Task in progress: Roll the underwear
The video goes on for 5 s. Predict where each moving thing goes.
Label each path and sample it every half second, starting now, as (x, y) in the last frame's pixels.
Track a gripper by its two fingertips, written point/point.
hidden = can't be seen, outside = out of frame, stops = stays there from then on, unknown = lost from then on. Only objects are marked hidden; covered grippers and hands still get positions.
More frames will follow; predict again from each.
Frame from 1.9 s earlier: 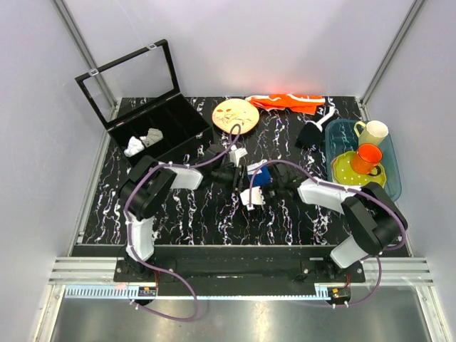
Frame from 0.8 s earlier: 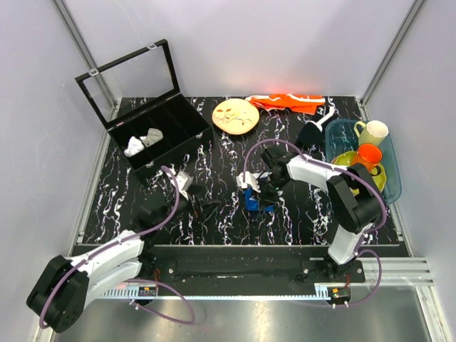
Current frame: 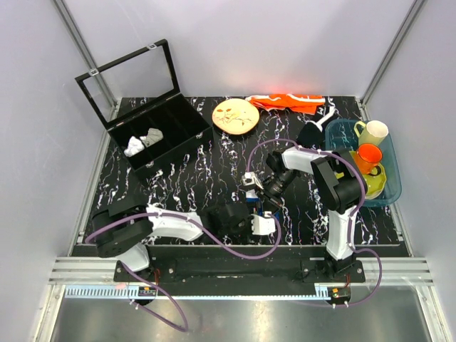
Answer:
blue underwear with white waistband: (260, 204) (261, 203) (267, 203) (267, 203) (264, 202) (264, 201) (266, 199) stops
left gripper: (261, 216)/(261, 209) (265, 215)/(265, 208) (261, 217)/(264, 211) (258, 215)/(262, 211) (255, 212)/(259, 208) (238, 220)/(249, 213) (248, 215)/(256, 205) (267, 206)/(268, 197) (264, 206)/(267, 199) (260, 204)/(265, 199) (260, 201)/(264, 197)
right gripper: (274, 209)/(281, 204) (276, 207)/(282, 204) (286, 197)/(299, 199) (285, 209)/(295, 206) (276, 219)/(280, 212) (273, 212)/(281, 206) (281, 204)/(289, 199) (286, 198)/(292, 194) (287, 203)/(299, 202) (285, 213)/(296, 208) (277, 215)/(284, 209)

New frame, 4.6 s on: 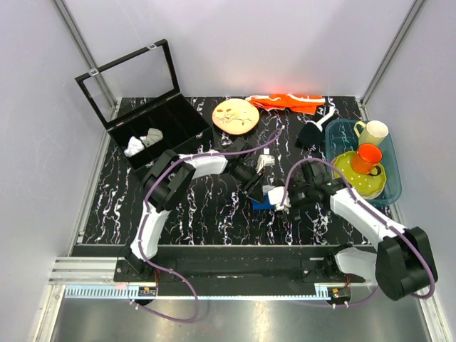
blue underwear with white waistband: (269, 198) (268, 198) (267, 197) (269, 196) (273, 198) (279, 203) (281, 205) (283, 203) (285, 202) (288, 201) (291, 204)
left gripper: (261, 204)/(265, 199) (255, 202)/(262, 199) (234, 204)/(252, 206) (230, 204)/(248, 196) (235, 204)/(256, 199) (249, 207)/(268, 208) (253, 206)/(270, 207) (258, 204)/(273, 205) (261, 202)/(275, 202) (265, 201)/(279, 199) (269, 202)/(283, 201)
right gripper: (283, 216)/(289, 207) (276, 213)/(282, 208) (271, 206)/(278, 201) (274, 203)/(289, 197) (275, 204)/(292, 195) (278, 207)/(294, 196) (279, 208)/(295, 197) (286, 204)/(301, 196) (291, 200)/(306, 194) (297, 197)/(311, 193) (301, 200)/(316, 195)

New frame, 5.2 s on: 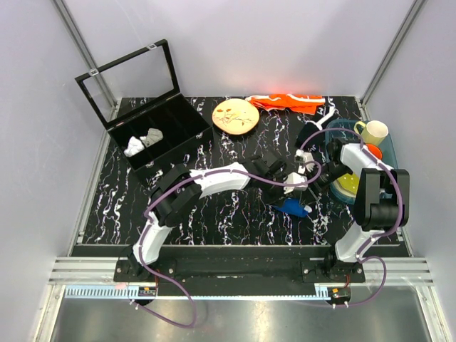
blue underwear with white waistband: (292, 207) (293, 210) (290, 212) (287, 212) (282, 210) (274, 209) (273, 209) (273, 209) (272, 209) (268, 207) (247, 185)
left gripper: (269, 204)/(284, 204) (269, 211)/(283, 207) (263, 217)/(282, 209) (258, 204)/(271, 198) (243, 213)/(257, 201) (244, 224)/(263, 214) (250, 220)/(268, 211) (255, 219)/(272, 210) (253, 217)/(271, 209) (250, 213)/(266, 206) (233, 190)/(244, 184)
right gripper: (303, 204)/(318, 198) (298, 212)/(313, 205) (301, 216)/(318, 208) (300, 215)/(315, 210) (296, 204)/(311, 207) (287, 206)/(302, 205) (286, 206)/(301, 204) (286, 206)/(300, 204) (286, 206)/(300, 204) (283, 202)/(297, 201) (281, 194)/(297, 194)

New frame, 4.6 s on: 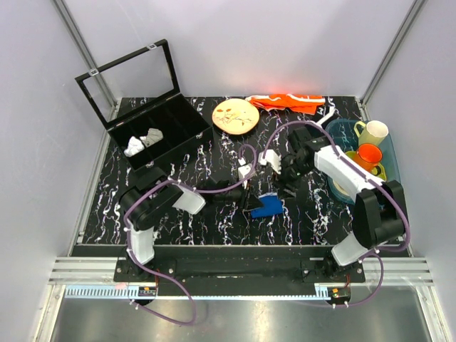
blue underwear with white waistband: (266, 205) (239, 177) (205, 144) (175, 123) (171, 122) (171, 125) stops
left gripper: (249, 210)/(263, 204) (227, 181)/(236, 176) (197, 149)/(202, 144) (166, 129)/(172, 124) (162, 127)/(169, 123) (162, 129)/(168, 126) (163, 130)/(169, 127) (165, 130)/(170, 128) (166, 124)/(172, 123) (167, 118)/(175, 116) (168, 123)/(175, 121)

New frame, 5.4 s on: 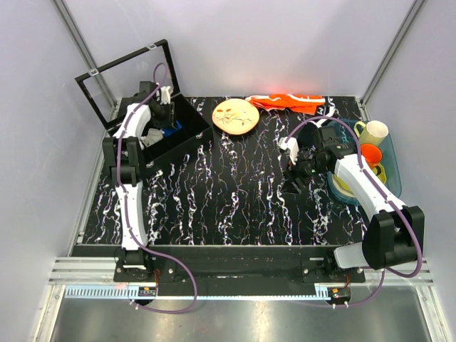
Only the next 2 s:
left gripper: (168, 129)/(175, 127) (165, 126)/(176, 125) (157, 122)/(174, 118) (149, 146)/(166, 131) (154, 177)/(172, 155)
right gripper: (283, 190)/(300, 192) (283, 190)/(300, 193) (285, 189)/(302, 193) (292, 164)/(306, 174) (297, 145)/(310, 155)

